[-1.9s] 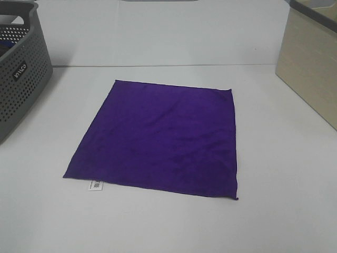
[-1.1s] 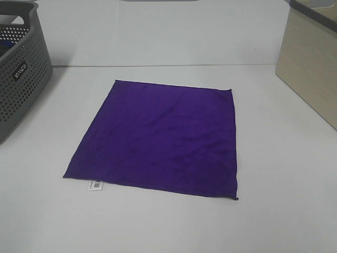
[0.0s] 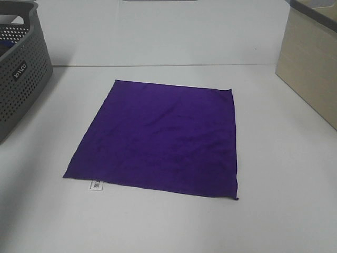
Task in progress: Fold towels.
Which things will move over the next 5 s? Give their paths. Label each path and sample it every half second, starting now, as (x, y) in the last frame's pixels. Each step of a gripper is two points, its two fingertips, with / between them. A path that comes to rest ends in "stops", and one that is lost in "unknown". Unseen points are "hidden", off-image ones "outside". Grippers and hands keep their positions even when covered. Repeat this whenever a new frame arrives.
purple towel: (160, 139) (160, 139) (160, 139) (160, 139) (160, 139) (160, 139) (160, 139) (160, 139) (162, 139) (167, 139) (171, 139)
left gripper: outside (40, 139)/(4, 134) (58, 154)/(24, 150) (75, 158)/(44, 159) (90, 152)/(60, 158) (101, 155)/(69, 160) (109, 159)/(75, 162) (109, 163)/(74, 163) (112, 164)/(82, 165) (118, 166)/(103, 167) (121, 170)/(116, 171)
right gripper: outside outside (327, 108)/(336, 143) (313, 120)/(334, 154) (286, 141)/(317, 174) (248, 151)/(278, 184) (217, 159)/(246, 192) (203, 160)/(233, 194) (199, 164)/(224, 194) (212, 177)/(223, 192) (220, 186)/(222, 191)

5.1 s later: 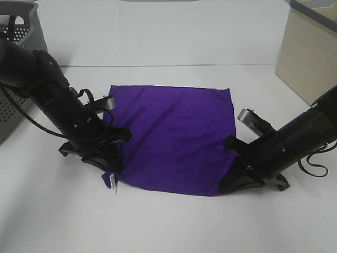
purple towel: (171, 140) (170, 127) (171, 104) (170, 99) (168, 100) (166, 102) (166, 102) (166, 102) (166, 102) (163, 96) (172, 92)
left gripper: (121, 171)/(116, 172) (118, 155)/(114, 156) (126, 95)/(122, 96) (132, 86)/(128, 87) (138, 88)/(130, 89) (132, 93)/(118, 95) (113, 94)/(90, 99) (110, 96)/(80, 102) (136, 98)/(106, 105) (125, 82)/(112, 85) (149, 63)/(144, 65)
right gripper: (220, 186)/(222, 191) (228, 153)/(231, 158) (227, 84)/(230, 89) (220, 74)/(223, 79) (215, 77)/(231, 81) (218, 82)/(246, 85) (229, 80)/(261, 83) (236, 79)/(271, 82) (236, 79)/(271, 82) (237, 72)/(273, 76) (241, 53)/(280, 58)

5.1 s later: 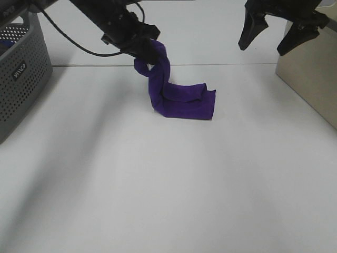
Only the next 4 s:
purple towel: (174, 91) (186, 99) (191, 100) stops
left gripper: (156, 61)/(151, 63) (195, 81)/(189, 83) (230, 75)/(205, 77) (166, 42)/(142, 39) outside outside outside outside outside
right gripper: (242, 49)/(281, 54) (249, 19)/(289, 26) (251, 12)/(292, 20) (257, 2)/(300, 10) outside outside outside outside outside

